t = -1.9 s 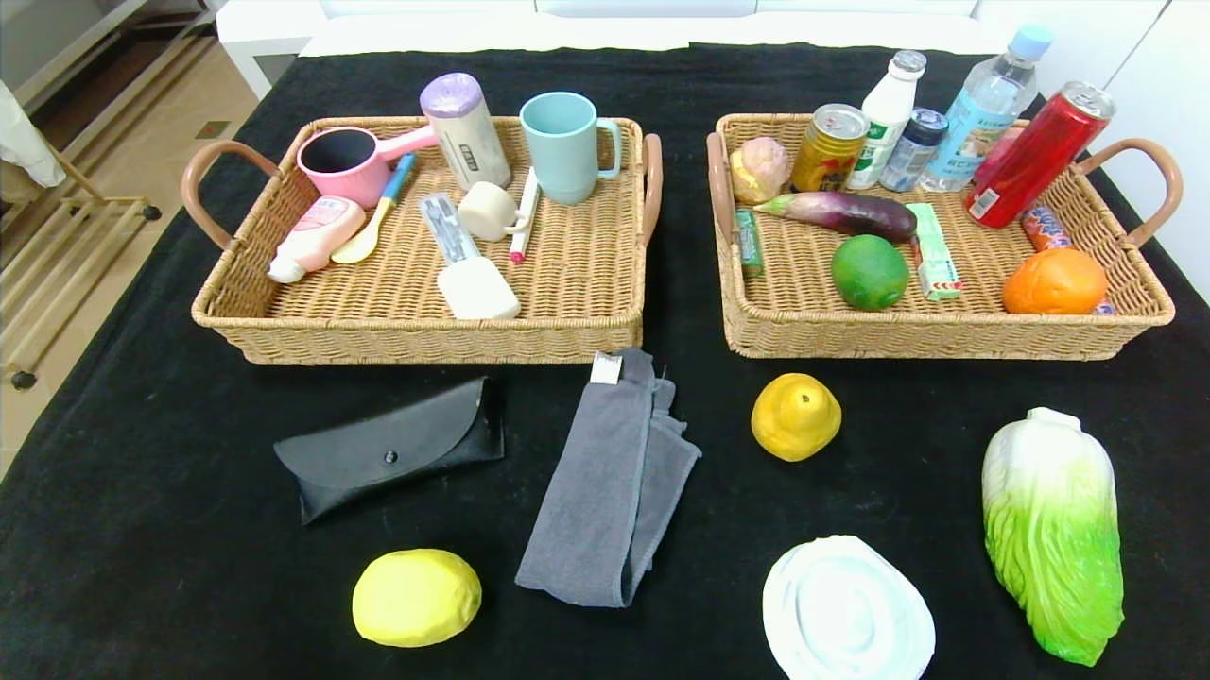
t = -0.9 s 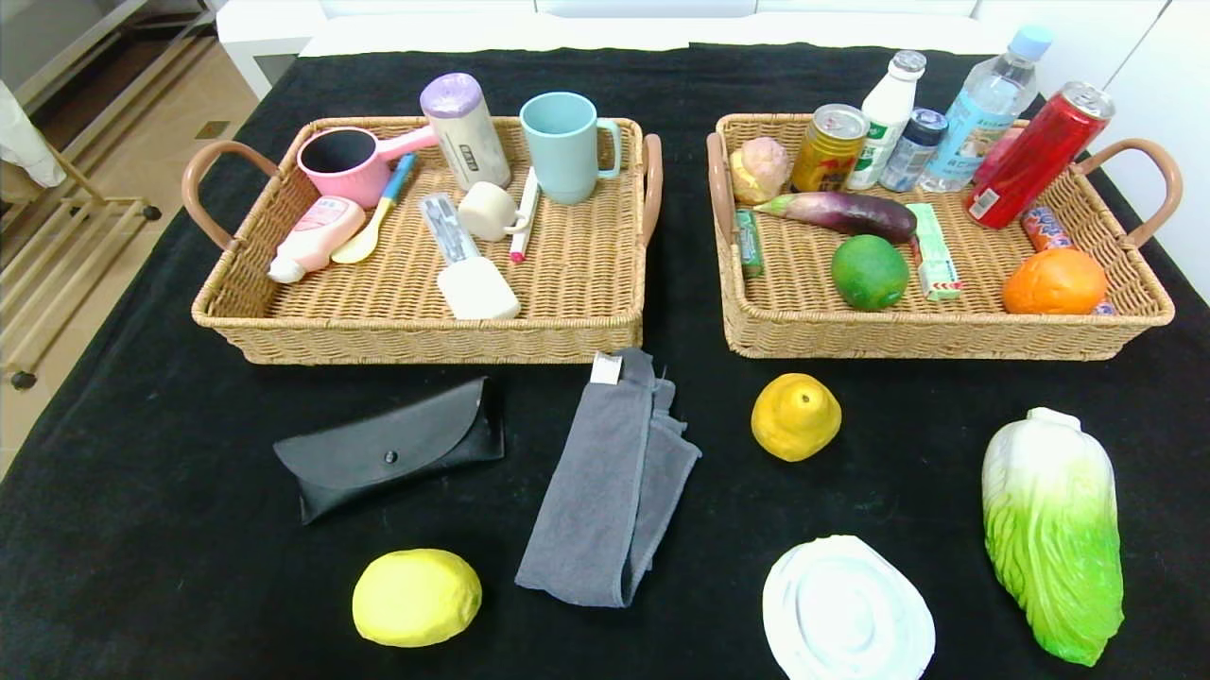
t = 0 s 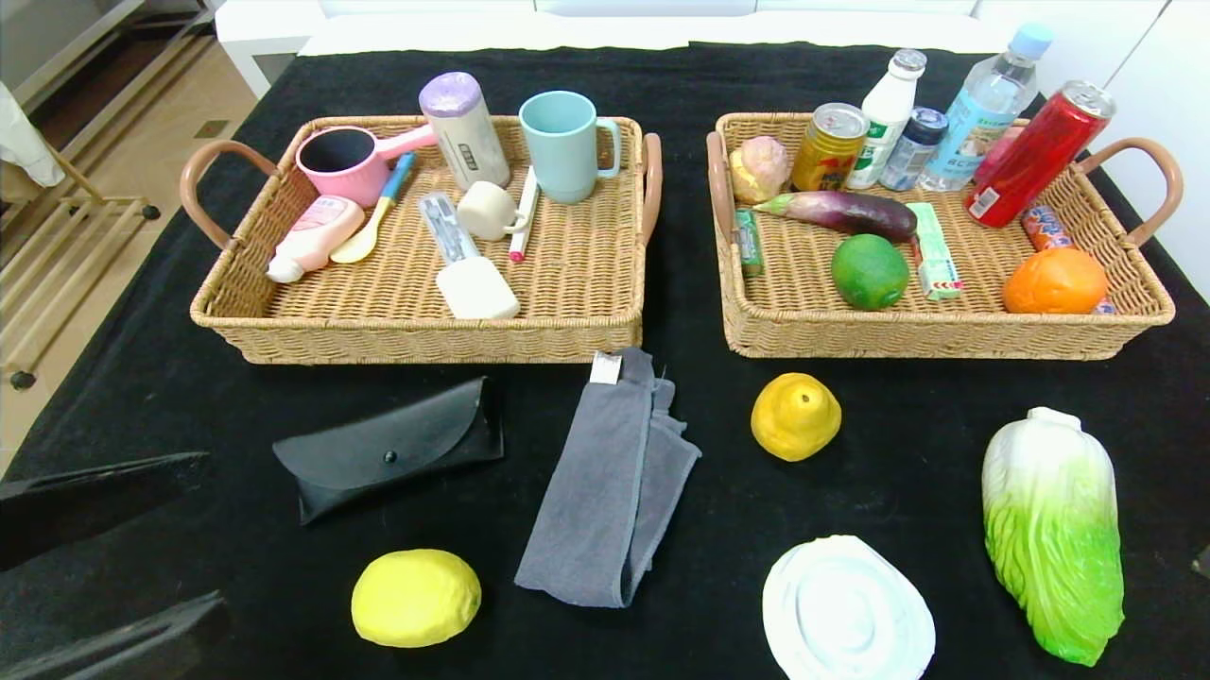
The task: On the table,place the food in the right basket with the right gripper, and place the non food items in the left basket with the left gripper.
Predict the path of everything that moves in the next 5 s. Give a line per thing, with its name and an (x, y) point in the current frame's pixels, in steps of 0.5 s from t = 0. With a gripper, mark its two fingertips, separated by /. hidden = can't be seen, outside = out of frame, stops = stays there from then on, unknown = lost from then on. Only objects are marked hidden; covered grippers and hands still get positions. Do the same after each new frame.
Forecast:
left gripper: (210, 463)/(227, 608) (341, 415)/(385, 544) (352, 416)/(391, 546) (340, 412)/(380, 546) (344, 417)/(384, 550) (343, 418)/(382, 552) (342, 419)/(380, 555) (342, 419)/(380, 555) (338, 420)/(375, 557) (336, 422)/(369, 567) (324, 419)/(352, 569)
right gripper: (1193, 563)/(1208, 506) (1041, 506)/(1111, 446) (1015, 510)/(1087, 446) (1033, 482)/(1124, 437) (1070, 482)/(1163, 495) (1056, 471)/(1120, 482) (1042, 461)/(1078, 468) (1012, 460)/(1048, 466) (995, 456)/(1035, 463) (985, 461)/(1024, 469) (969, 467)/(1014, 474)

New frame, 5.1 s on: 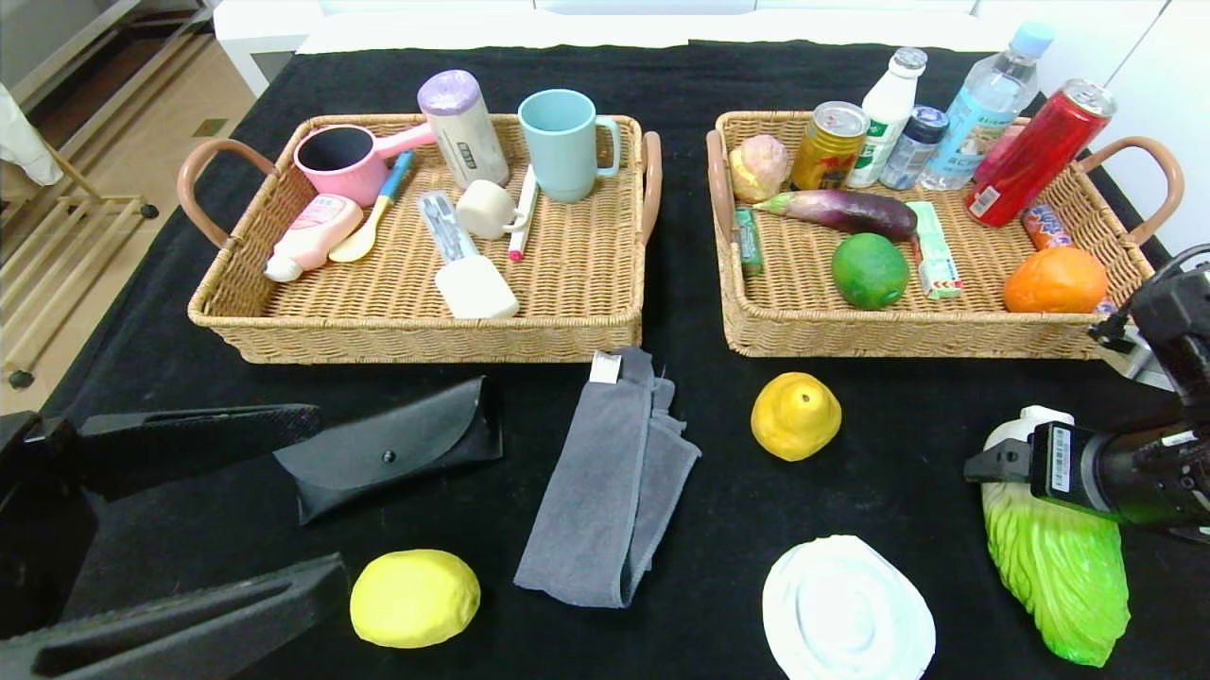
napa cabbage: (1053, 533) (1053, 533) (1053, 533) (1062, 522) (1111, 474) (1062, 350) (1017, 251) (994, 214) (984, 212) (974, 210) (951, 238)
left gripper: (320, 417)/(346, 569) (318, 419)/(341, 576) (323, 423)/(342, 586) (323, 423)/(342, 587) (323, 423)/(342, 587) (356, 432)/(390, 583) (329, 423)/(353, 586) (309, 416)/(325, 587) (305, 414)/(318, 587) (301, 412)/(310, 587) (299, 412)/(308, 591)
right gripper: (964, 468)/(1011, 476) (966, 468)/(1008, 476) (964, 470)/(1006, 476) (967, 458)/(1009, 465) (1000, 408)/(1039, 419) (951, 287)/(987, 304) (931, 193)/(957, 215) (924, 159)/(947, 183) (917, 160)/(942, 183) (910, 161)/(938, 183) (922, 156)/(950, 186)

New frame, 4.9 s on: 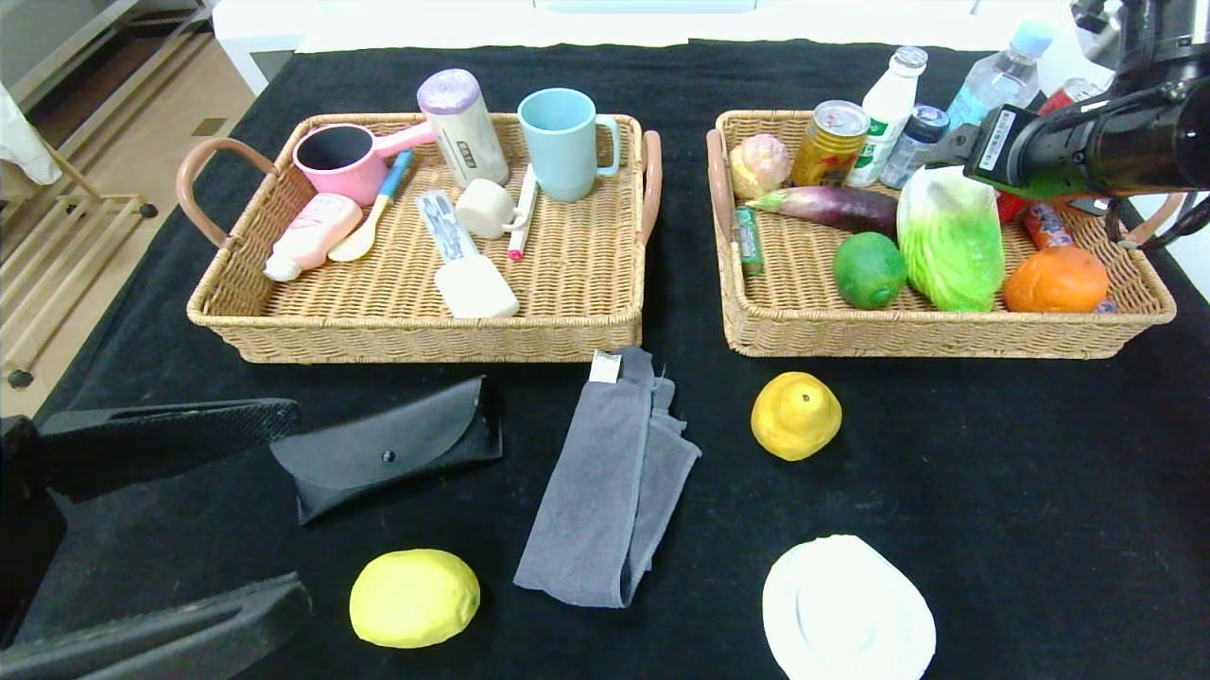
left gripper: (299, 412)/(308, 591) (299, 413)/(307, 593) (299, 415)/(306, 595) (297, 416)/(303, 597) (286, 413)/(289, 600) (260, 405)/(251, 605) (250, 402)/(234, 608) stops
right gripper: (921, 151)/(949, 181) (927, 190)/(952, 213) (893, 305)/(920, 316) (824, 391)/(855, 397) (769, 400)/(802, 411) (748, 400)/(782, 413) (738, 407)/(774, 420) (731, 408)/(772, 421) (741, 408)/(768, 420) (743, 408)/(768, 419) (752, 395)/(775, 410)

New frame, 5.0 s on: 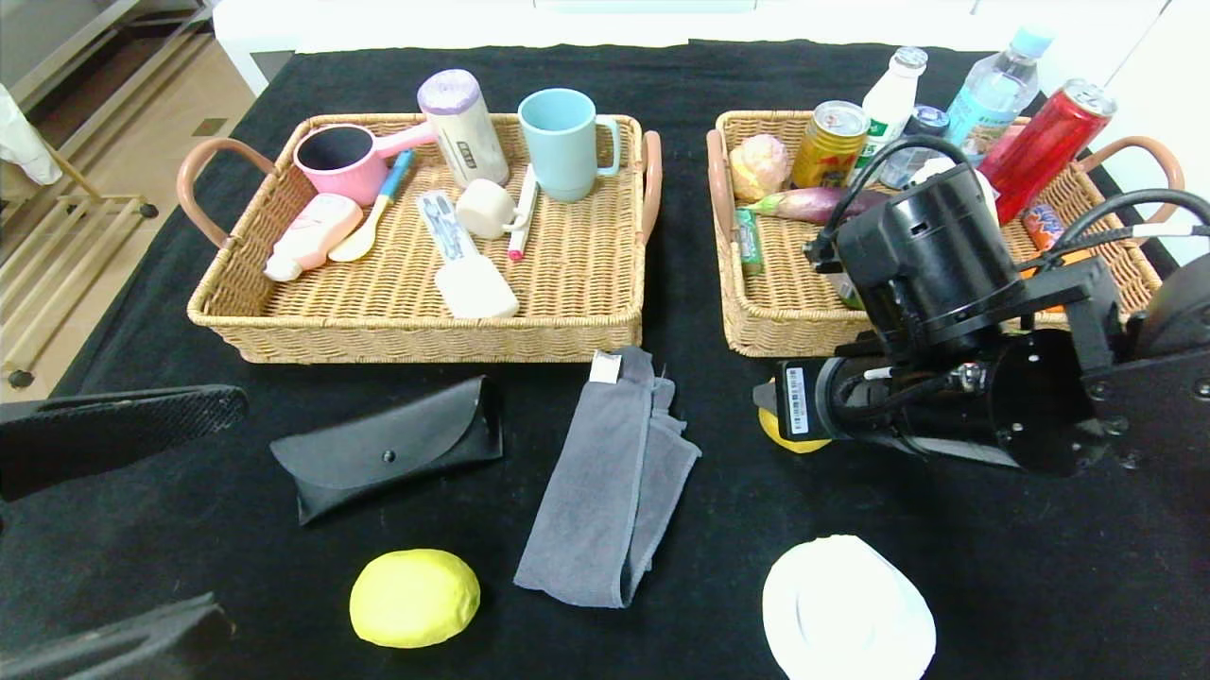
yellow pear: (802, 408) (847, 377) (873, 334) (852, 277) (838, 243) (822, 232) (804, 248) (794, 262) (796, 242) stops
left gripper: (248, 400)/(227, 610) (250, 402)/(231, 612) (251, 402)/(238, 610) (255, 406)/(243, 612) (253, 403)/(239, 611) (251, 400)/(236, 606) (250, 399)/(234, 605) (251, 400)/(236, 608) (253, 402)/(240, 610) (257, 406)/(246, 614) (260, 408)/(253, 616)
right gripper: (752, 395)/(775, 410) (796, 362)/(818, 379) (822, 315)/(841, 336) (803, 258)/(822, 281) (792, 224)/(810, 247) (780, 212)/(799, 235) (774, 217)/(796, 241) (769, 221)/(794, 247) (767, 222)/(796, 248) (774, 247)/(803, 268) (796, 320)/(827, 333)

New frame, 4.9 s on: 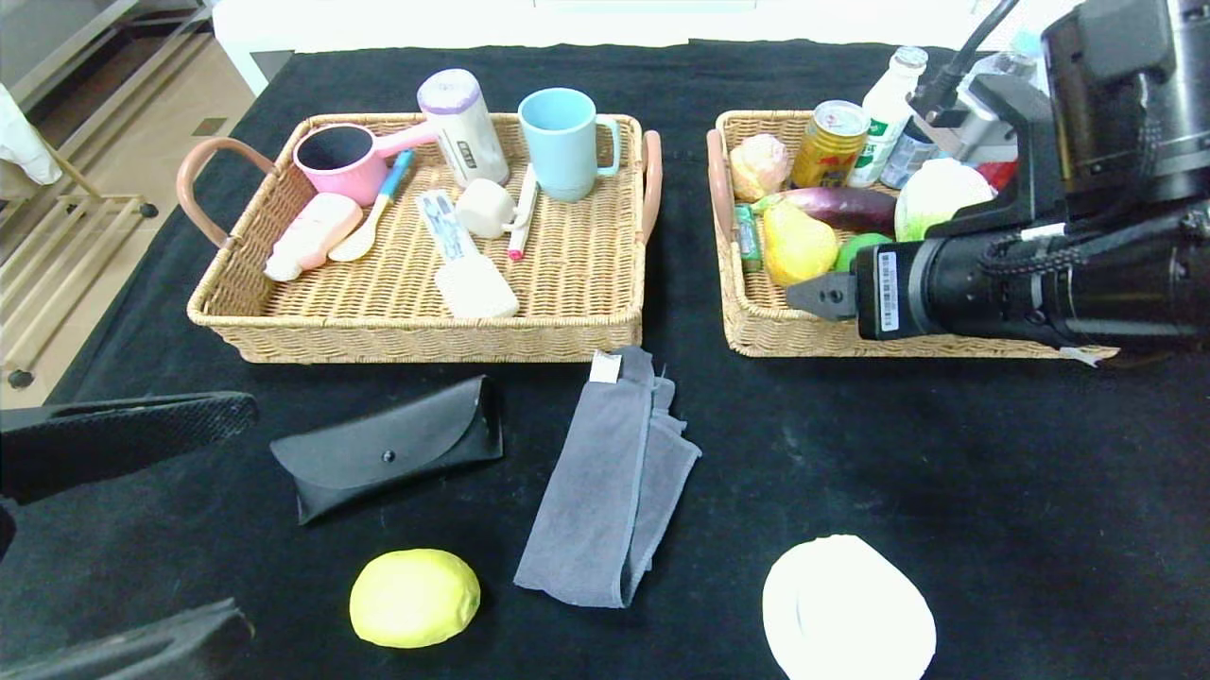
white dish: (847, 614) (847, 614) (847, 614) (847, 614) (847, 614) (847, 614) (854, 618) (862, 622) (870, 626) (878, 617) (886, 606)
left gripper: (257, 406)/(248, 616) (268, 413)/(266, 617) (276, 418)/(280, 618) (277, 419)/(281, 620) (275, 417)/(278, 620) (273, 416)/(275, 620) (270, 415)/(271, 621) stops
right gripper: (785, 295)/(815, 310) (827, 391)/(862, 397) (874, 496)/(910, 498) (916, 605)/(947, 612) (892, 617)/(925, 619) (869, 629)/(902, 626) (874, 622)/(901, 623) (886, 611)/(904, 618) (898, 600)/(907, 613) (907, 587)/(915, 601) (916, 574)/(923, 587)

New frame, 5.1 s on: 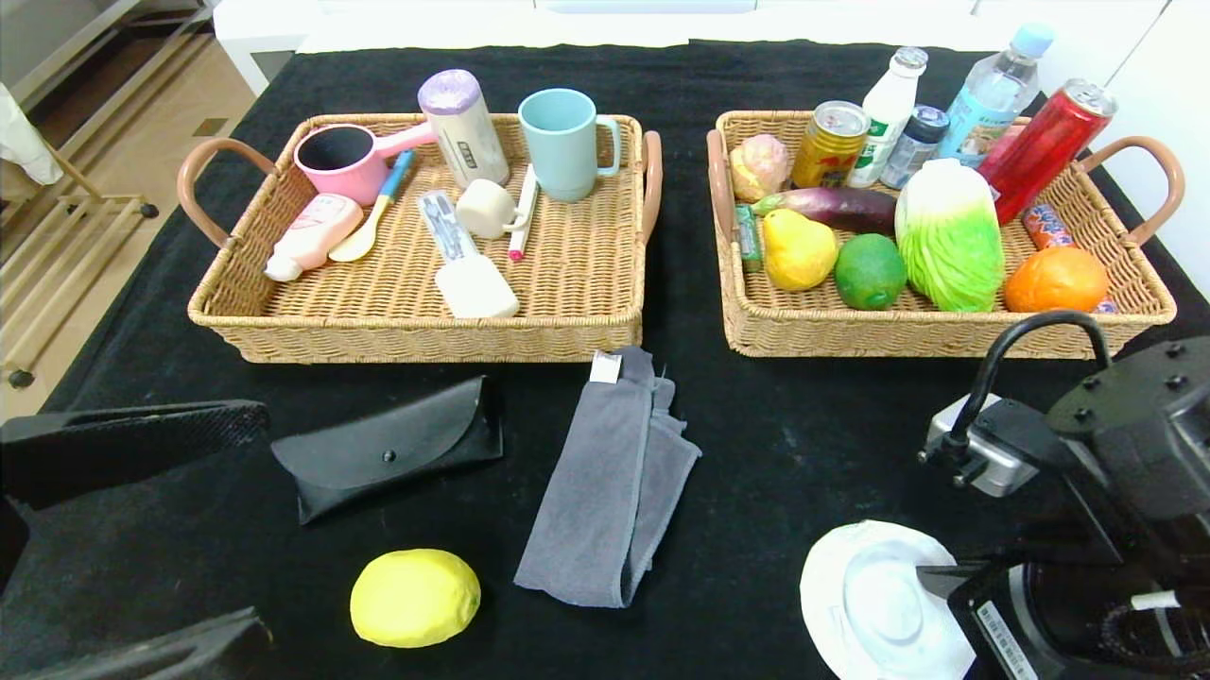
white dish: (887, 604) (827, 523) (734, 415) (645, 290) (576, 235) (534, 235) (539, 248) (540, 236) (541, 238) (568, 276) (573, 274)
left gripper: (267, 416)/(267, 625) (276, 419)/(279, 624) (281, 419)/(287, 623) (300, 425)/(315, 619) (307, 428)/(325, 618) stops
right gripper: (917, 572)/(925, 586) (860, 494)/(869, 507) (773, 400)/(784, 412) (686, 292)/(695, 303) (618, 241)/(626, 253) (575, 239)/(584, 252) (578, 253)/(588, 265) (575, 242)/(586, 256) (551, 244)/(584, 265) (549, 252)/(583, 273) (590, 323)/(624, 338)

